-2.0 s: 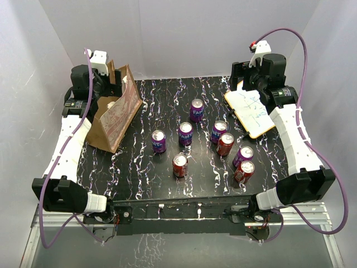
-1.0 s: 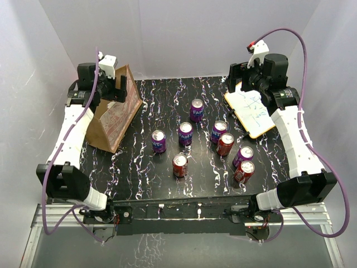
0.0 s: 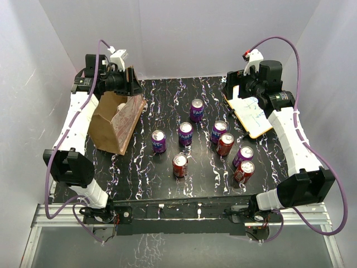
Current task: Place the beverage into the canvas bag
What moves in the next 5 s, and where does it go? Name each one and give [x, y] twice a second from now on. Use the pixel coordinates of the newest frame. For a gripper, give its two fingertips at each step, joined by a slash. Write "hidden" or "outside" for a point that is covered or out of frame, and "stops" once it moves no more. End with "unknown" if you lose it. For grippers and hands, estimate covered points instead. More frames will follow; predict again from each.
brown canvas bag: [117, 111] [115, 110] [116, 111] [116, 112] [116, 112] [116, 112] [119, 111] [126, 107] [134, 102] [132, 104] [130, 106]
left gripper: [142, 93]/[140, 87] [123, 100]/[128, 93] [124, 106]/[128, 101] [125, 100]/[128, 97] [123, 94]/[126, 91] [127, 101]/[130, 97] [128, 104]/[131, 99] [125, 98]/[128, 93] [121, 91]/[124, 85] [122, 90]/[126, 86] [123, 89]/[127, 86]
right gripper: [225, 99]/[224, 89] [225, 101]/[224, 91] [225, 103]/[224, 93] [226, 105]/[225, 95] [226, 106]/[225, 95] [227, 107]/[225, 97] [228, 108]/[227, 98] [229, 109]/[227, 100] [225, 111]/[222, 102] [195, 110]/[193, 103] [165, 109]/[165, 104]

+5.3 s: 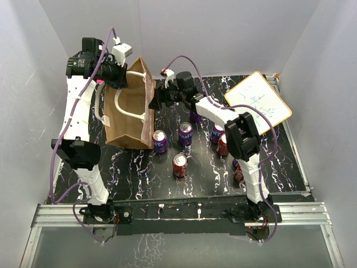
brown canvas bag: [129, 107] [132, 113] [134, 118] [134, 118] [133, 118] [132, 117] [132, 117] [129, 117] stops
left gripper: [124, 89]/[128, 86] [132, 92]/[135, 89] [141, 89]/[143, 86] [151, 81]/[154, 79] [159, 74]/[162, 72] [163, 73]/[166, 71] [164, 82]/[166, 79] [163, 86]/[165, 83] stops
right gripper: [150, 108]/[150, 104] [153, 107]/[152, 103] [153, 105]/[153, 100] [151, 104]/[151, 99] [148, 102]/[148, 98] [146, 102]/[147, 99] [152, 101]/[153, 98] [159, 99]/[161, 97] [152, 104]/[153, 101] [149, 103]/[150, 100] [150, 101]/[151, 98]

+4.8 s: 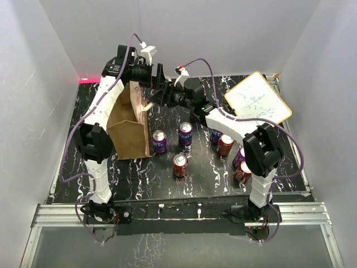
left gripper: [163, 89]/[166, 85] [160, 87]/[162, 83] [144, 87]/[147, 84] [142, 93]/[145, 89] [143, 94]/[145, 91] [146, 98]/[148, 94] [149, 101]/[151, 98] [145, 106]/[148, 103] [145, 113]/[151, 109] [150, 124]/[163, 119] [164, 160]/[177, 156]
right gripper: [149, 101]/[150, 98] [152, 102]/[153, 99] [160, 107]/[161, 104] [161, 106]/[162, 103] [179, 102]/[178, 98] [193, 104]/[190, 98] [196, 111]/[192, 103] [194, 113]/[190, 105] [195, 111]/[191, 104] [204, 108]/[200, 101] [219, 110]/[216, 105]

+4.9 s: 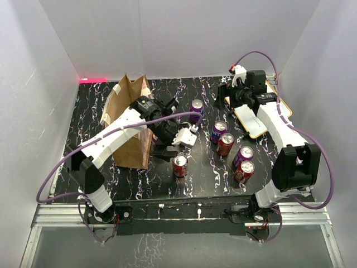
purple Fanta can: hidden [160, 142] hidden [158, 142] [158, 141] [158, 141] [158, 141] [162, 135] [169, 125] [169, 108] [142, 94]
left gripper: [162, 159]/[175, 155] [170, 164]/[183, 161] [157, 151]/[174, 151] [152, 146]/[170, 146] [148, 144]/[166, 145] [149, 143]/[167, 144] [148, 144]/[166, 145] [152, 138]/[169, 136] [159, 128]/[175, 122] [158, 116]/[172, 106] [133, 106]/[146, 90]
right gripper: [216, 109]/[214, 104] [229, 114]/[226, 107] [234, 114]/[231, 110] [234, 114]/[230, 110] [234, 115]/[230, 112] [234, 116]/[230, 112] [234, 115]/[231, 111] [234, 115]/[231, 111] [235, 114]/[232, 111] [235, 111]/[233, 108] [221, 102]/[219, 97]

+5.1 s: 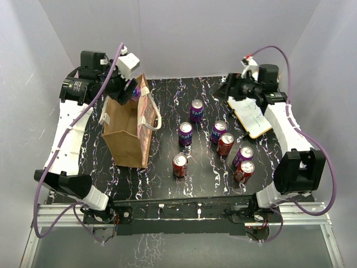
brown canvas bag: [128, 121] [128, 121] [128, 121] [128, 121] [132, 122] [135, 122] [138, 122] stops
purple Fanta can: [132, 91] [126, 101] [126, 102] [127, 104] [129, 105] [132, 106] [136, 107] [141, 108] [142, 109] stops
left gripper: [124, 104]/[137, 85] [122, 109]/[133, 92] [123, 109]/[134, 93] [124, 110]/[136, 94] [127, 111]/[139, 96] [131, 112]/[143, 98] [135, 113]/[146, 99] [139, 113]/[150, 100] [140, 113]/[152, 100] stops
right gripper: [215, 98]/[213, 94] [162, 98]/[161, 95] [146, 102]/[146, 99] [141, 103]/[141, 101] [144, 104]/[145, 101] [150, 105]/[151, 103] [156, 107]/[156, 104] stops

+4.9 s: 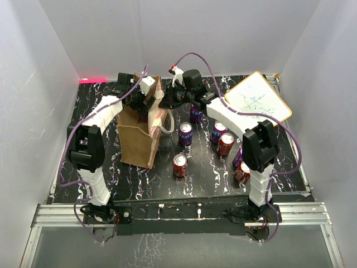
purple Fanta can: [185, 134] [185, 134] [185, 134] [185, 134] [185, 134] [185, 134] [185, 134] [185, 134] [185, 134] [186, 132] [187, 121]
left gripper: [139, 114]/[155, 100] [139, 108]/[154, 93] [140, 104]/[153, 90] [140, 100]/[152, 89] [144, 99]/[157, 88] [169, 117]/[184, 106] [177, 129]/[193, 118] [178, 132]/[194, 122] [180, 135]/[195, 125] [181, 133]/[194, 123] [182, 124]/[196, 114]
right gripper: [158, 107]/[159, 104] [158, 107]/[159, 104] [157, 106]/[158, 103] [157, 104]/[157, 100] [163, 99]/[162, 96] [213, 97]/[210, 91] [236, 98]/[233, 92] [242, 98]/[239, 92] stops

